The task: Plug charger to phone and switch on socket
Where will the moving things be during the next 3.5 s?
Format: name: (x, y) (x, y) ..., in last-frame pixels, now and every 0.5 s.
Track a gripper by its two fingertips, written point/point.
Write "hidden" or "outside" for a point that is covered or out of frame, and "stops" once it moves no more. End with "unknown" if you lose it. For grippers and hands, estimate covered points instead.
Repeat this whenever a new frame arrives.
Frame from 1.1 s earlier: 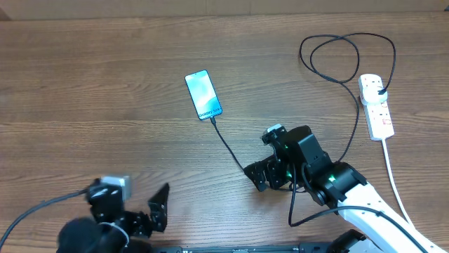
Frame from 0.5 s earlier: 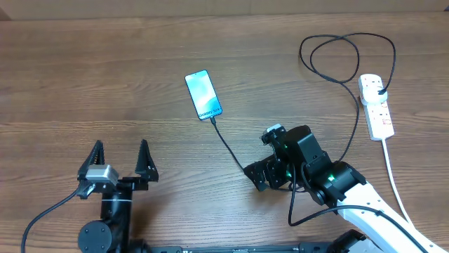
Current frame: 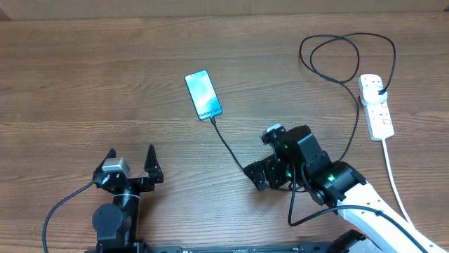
robot's right gripper: (246, 171)/(273, 155) (246, 171)/(273, 156) (247, 172)/(273, 157) (283, 116)/(319, 105) (317, 136)/(354, 127) (309, 145)/(343, 140) stops

